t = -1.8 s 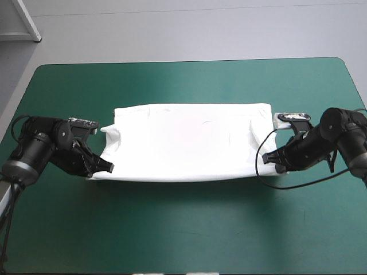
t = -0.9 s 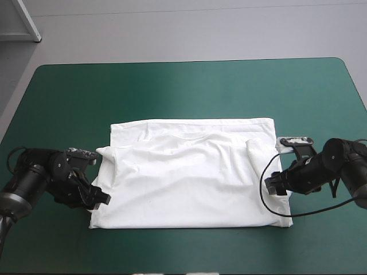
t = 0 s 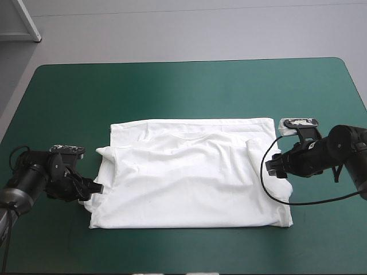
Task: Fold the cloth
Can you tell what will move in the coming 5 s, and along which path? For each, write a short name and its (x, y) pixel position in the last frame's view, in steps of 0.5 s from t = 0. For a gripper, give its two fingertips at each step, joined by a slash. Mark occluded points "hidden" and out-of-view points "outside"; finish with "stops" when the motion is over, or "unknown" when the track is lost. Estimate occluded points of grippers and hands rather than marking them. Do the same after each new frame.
left gripper: (79, 204)/(88, 191) (86, 205)/(92, 196) (76, 199)/(79, 197) (92, 194)/(94, 192) (111, 193)/(112, 190) (113, 193)/(117, 186) (96, 187)/(103, 172) (95, 219)/(103, 204) (100, 224)/(107, 212) (104, 221)/(107, 215) (105, 219)/(107, 215)
right gripper: (281, 178)/(275, 166) (281, 178)/(275, 166) (281, 178)/(275, 166) (281, 177)/(275, 165) (281, 176)/(275, 164) (281, 178)/(275, 166) (281, 190)/(275, 178) (281, 211)/(275, 199) (279, 225)/(274, 213) (275, 227)/(272, 220) (277, 224)/(275, 220)

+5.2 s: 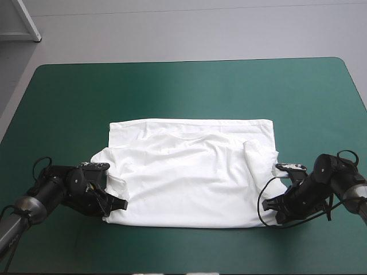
white cloth: (192, 174) (189, 151) (194, 136) (192, 136) (192, 136) (192, 136) (192, 136) (187, 133) (179, 130) (172, 127) (166, 124)
left gripper: (106, 218)/(107, 215) (100, 174)/(102, 172) (112, 127)/(114, 125) (113, 124)/(116, 121) (111, 111)/(119, 106) (122, 110)/(132, 104) (164, 136)/(169, 133) (176, 144)/(179, 141) (178, 144)/(181, 142) (179, 144)/(182, 142) (169, 137)/(171, 134)
right gripper: (279, 223)/(278, 220) (279, 166)/(277, 163) (276, 116)/(275, 113) (267, 118)/(265, 115) (268, 107)/(262, 102) (268, 107)/(260, 99) (268, 128)/(263, 118) (254, 127)/(251, 118) (236, 118)/(234, 112) (218, 109)/(217, 106) (208, 101)/(206, 98)

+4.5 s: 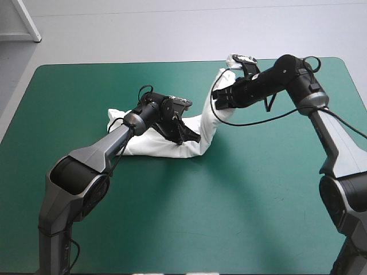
white cloth: (172, 127) (166, 124) (161, 121) (150, 124) (144, 130) (142, 132) (142, 132) (157, 128) (187, 119) (241, 109) (277, 105)
left gripper: (179, 144)/(182, 142) (169, 137)/(171, 134) (157, 132)/(160, 130) (110, 197)/(112, 194) (89, 233)/(91, 230) (87, 239)/(89, 235) stops
right gripper: (218, 109)/(217, 106) (208, 101)/(206, 98) (196, 94)/(195, 91) (158, 104)/(157, 101) (129, 120)/(126, 117) (144, 114)/(139, 109) (170, 126)/(164, 116) (194, 135)/(189, 126) (223, 122)/(220, 117) (276, 114)/(273, 112) (319, 113)/(305, 107)

